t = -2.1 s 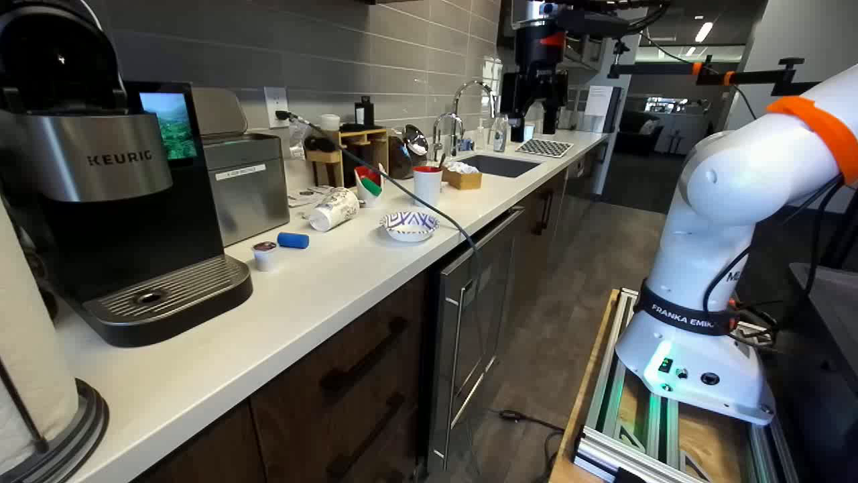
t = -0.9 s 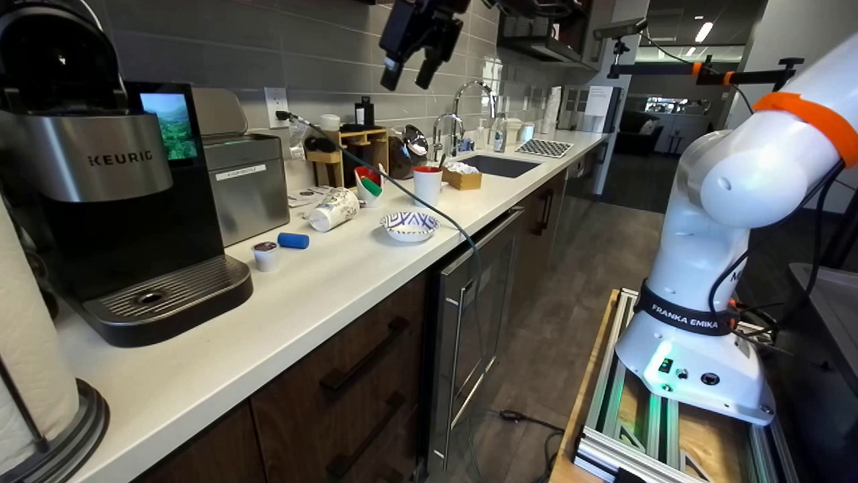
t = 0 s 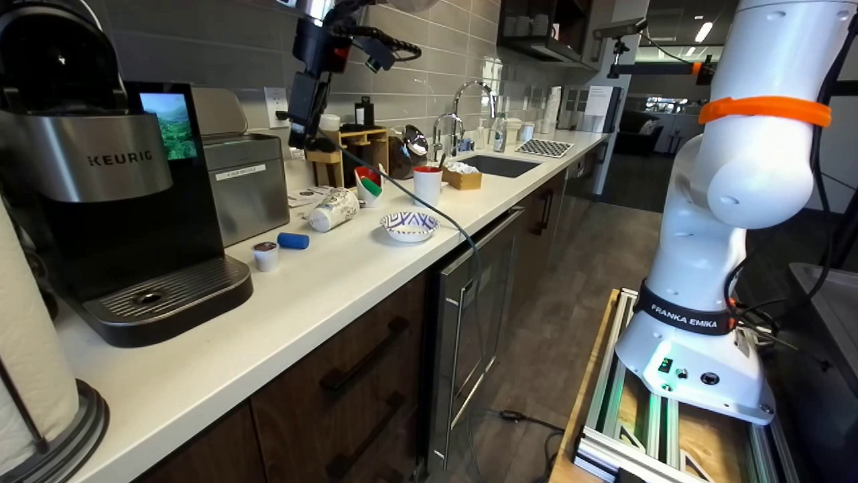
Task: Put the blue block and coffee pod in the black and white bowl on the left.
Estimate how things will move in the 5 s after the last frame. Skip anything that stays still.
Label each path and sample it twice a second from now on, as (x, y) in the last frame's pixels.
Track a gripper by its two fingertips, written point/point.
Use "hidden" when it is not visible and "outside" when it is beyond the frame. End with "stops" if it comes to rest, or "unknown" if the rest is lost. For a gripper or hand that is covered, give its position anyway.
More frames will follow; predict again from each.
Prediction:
blue cylindrical block: (292, 240) (292, 240) (292, 240) (292, 240) (292, 240) (292, 240) (292, 240) (295, 239) (318, 232) (363, 221) (386, 211)
gripper: (310, 134)/(298, 147) (306, 144)/(296, 159) (309, 216)/(297, 235) (307, 214)/(297, 228) (301, 209)/(290, 224) (300, 222)/(287, 237) (301, 229)/(290, 241) (296, 239)/(290, 245) (315, 229)/(310, 234) (372, 224)/(370, 226) (390, 213)/(388, 212)

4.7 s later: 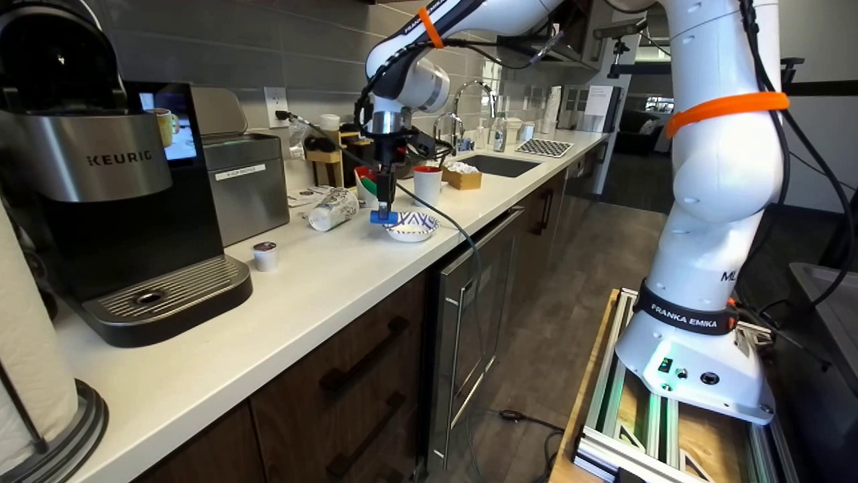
blue cylindrical block: (383, 217) (390, 207) (401, 215) (393, 221) (385, 228) (377, 232) stops
patterned bowl: (409, 227) (409, 227) (409, 227) (401, 228) (392, 230) (384, 232) stops
gripper: (386, 220)/(385, 220) (393, 209)/(389, 209) (405, 215)/(399, 217) (410, 227)/(403, 230) (394, 235)/(386, 239) (382, 232)/(364, 238) (388, 215)/(362, 221) (353, 201)/(333, 202) (302, 210)/(281, 217) (277, 219)/(254, 235) (270, 226)/(247, 245)

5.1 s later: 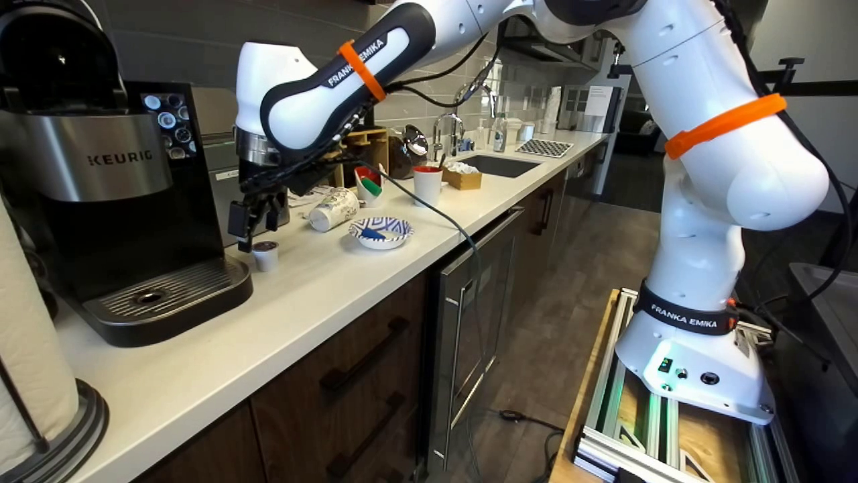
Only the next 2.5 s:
white coffee pod: (265, 255) (272, 253) (291, 244) (332, 214) (379, 214) (385, 225)
gripper: (270, 230)/(247, 250) (274, 240)/(258, 254) (285, 238)/(273, 249) (335, 208)/(322, 213) (385, 210)/(375, 213) (386, 219)/(377, 223)

